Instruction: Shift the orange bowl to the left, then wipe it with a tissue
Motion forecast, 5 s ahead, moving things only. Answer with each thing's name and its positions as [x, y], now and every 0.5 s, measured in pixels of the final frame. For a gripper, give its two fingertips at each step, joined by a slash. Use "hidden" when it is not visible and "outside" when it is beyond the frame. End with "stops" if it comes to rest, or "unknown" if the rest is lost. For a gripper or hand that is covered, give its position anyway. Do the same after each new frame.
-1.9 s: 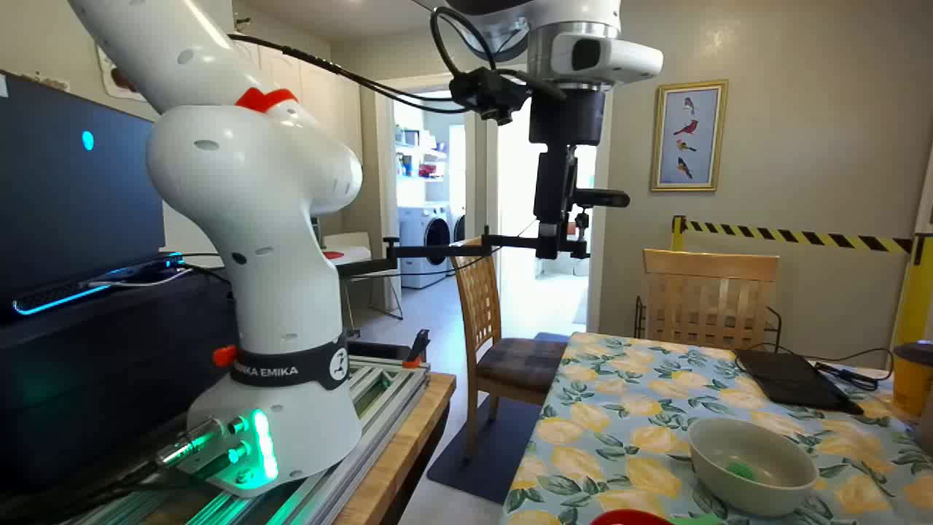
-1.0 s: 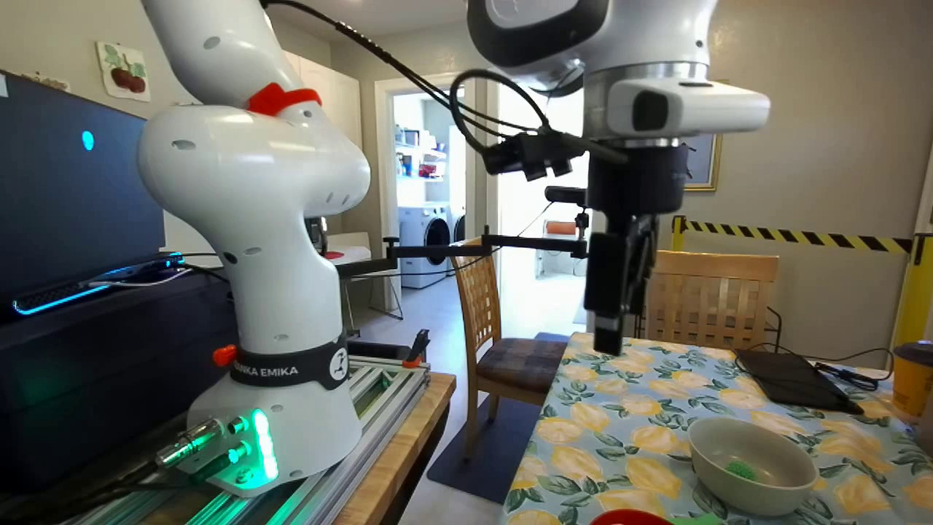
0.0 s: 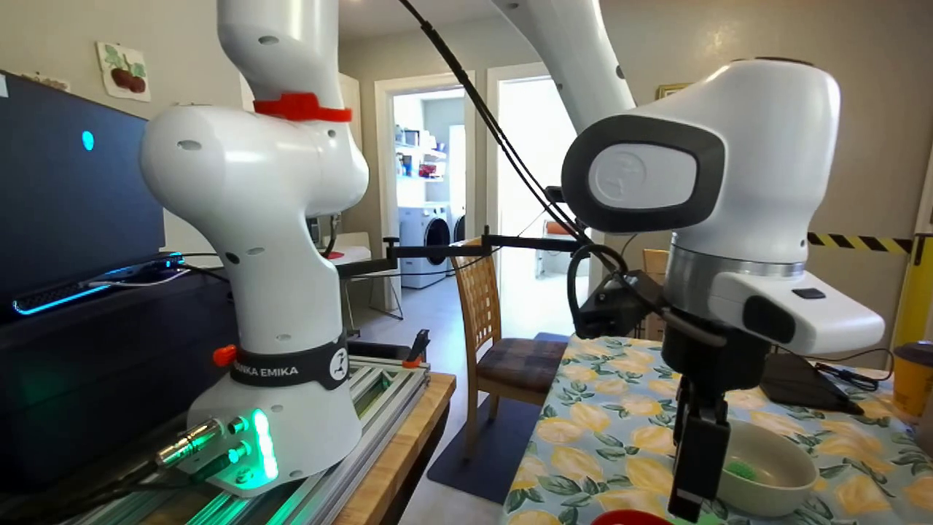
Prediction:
orange bowl: [631, 521] [631, 521] [631, 521] hidden hidden hidden hidden [640, 483] stops
gripper: [683, 512]/[684, 449] outside/[686, 512] outside outside outside [725, 506]/[725, 504] [652, 454]/[652, 452] [653, 462]/[653, 445] [650, 488]/[683, 455] [627, 512]/[712, 490] outside

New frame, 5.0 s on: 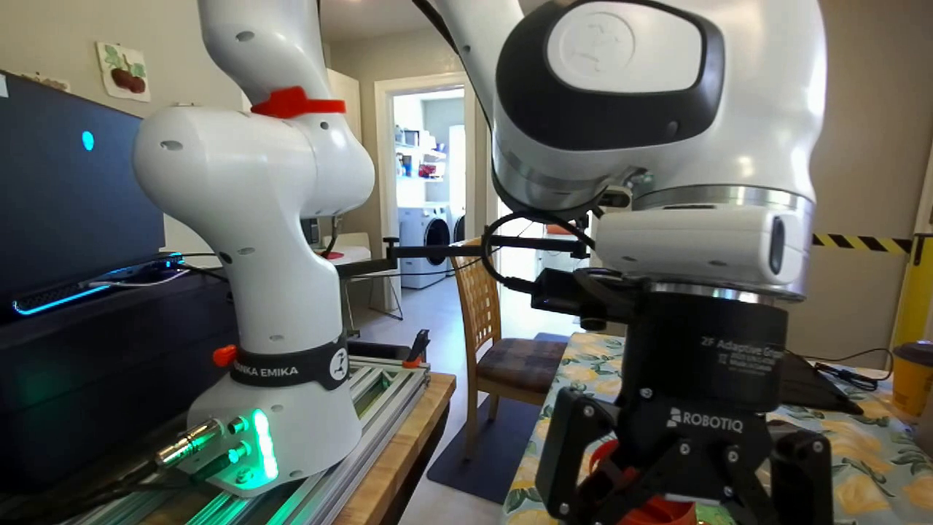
white tissue: hidden hidden hidden hidden hidden hidden hidden hidden hidden [730, 468] [795, 445]
gripper: outside outside outside outside outside outside outside outside outside [780, 438]/[784, 437] [789, 371]/[791, 369]

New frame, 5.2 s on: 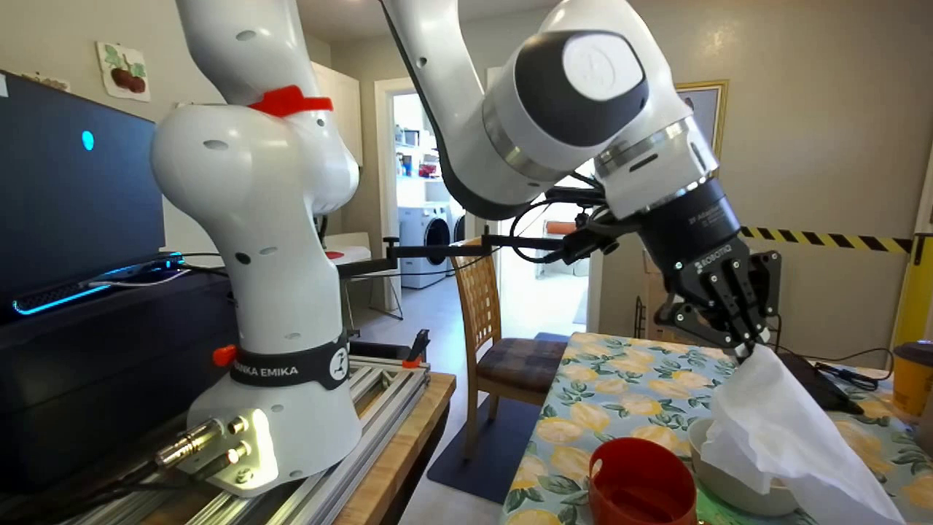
white tissue: [787, 440] [678, 432] [586, 461] [590, 482] [595, 485] [605, 480] [621, 479] [639, 482] [636, 488] [629, 503] [640, 507]
gripper: [764, 374]/[765, 373] [652, 391]/[653, 390] [546, 441]/[547, 440] [562, 472]/[564, 472] [565, 472]/[566, 471] [597, 457]/[598, 456] [614, 450]/[615, 450] [634, 460]/[636, 460] [653, 466]/[655, 465] [618, 504]/[619, 504] [660, 516]/[662, 516]

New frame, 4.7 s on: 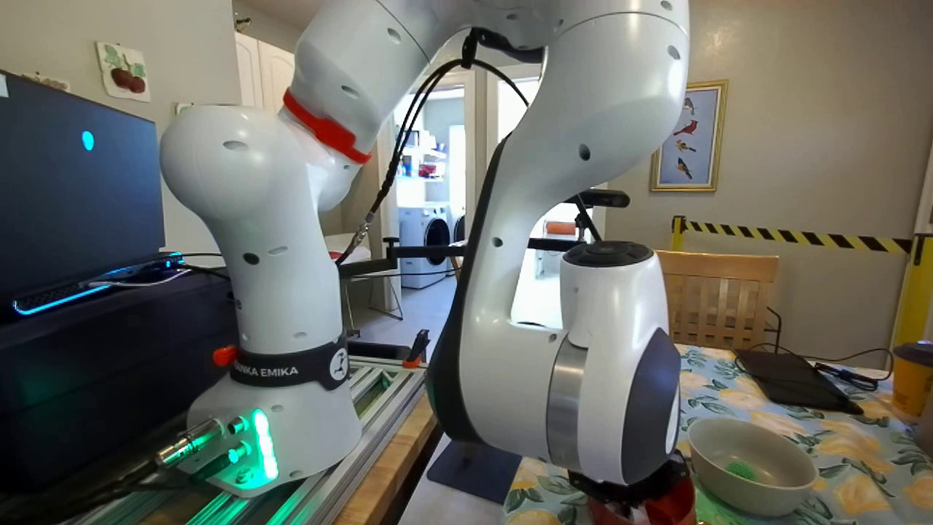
orange bowl: [641, 486] [641, 486] [643, 486] [646, 486] [645, 490] [647, 494] [651, 494] [637, 486] [643, 493] [649, 501] [656, 505]
white tissue: [630, 509] [645, 506] [641, 496] [636, 485] [641, 500] [650, 513] [653, 502] [621, 478] [627, 481] [633, 484] [641, 501]
gripper: [628, 513]/[629, 512] [673, 513]/[674, 513] [678, 489]/[680, 489] [645, 474]/[647, 474] [629, 504]/[630, 504] [683, 524]/[685, 524] [673, 500]/[674, 499] [617, 500]/[619, 500] outside outside outside

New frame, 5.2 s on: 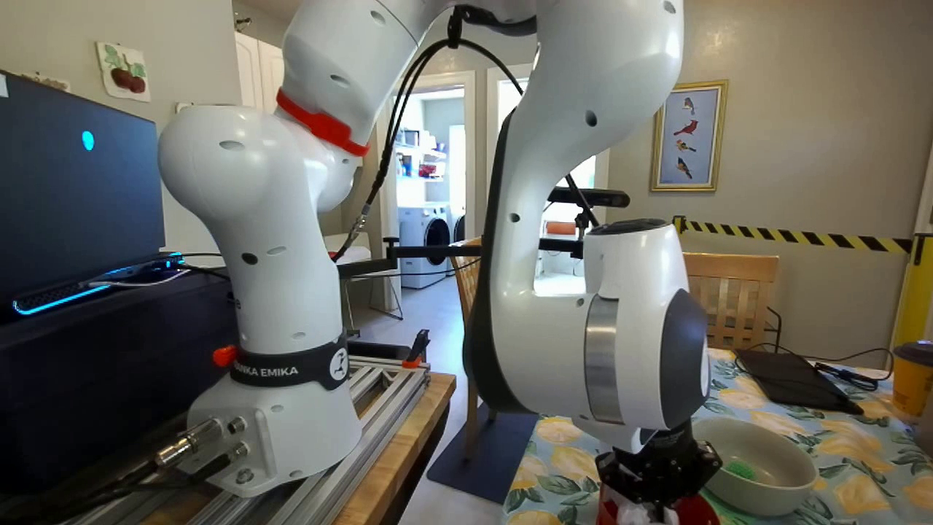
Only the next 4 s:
white tissue: [644, 512] [646, 510] [661, 502] [686, 488] [718, 498] [722, 511] [722, 516] [745, 518] [715, 519]
gripper: [663, 518]/[664, 518] outside [688, 519]/[690, 519] [713, 484]/[715, 483] [753, 484]/[755, 484] outside outside [759, 524]/outside [698, 462]/[812, 463]

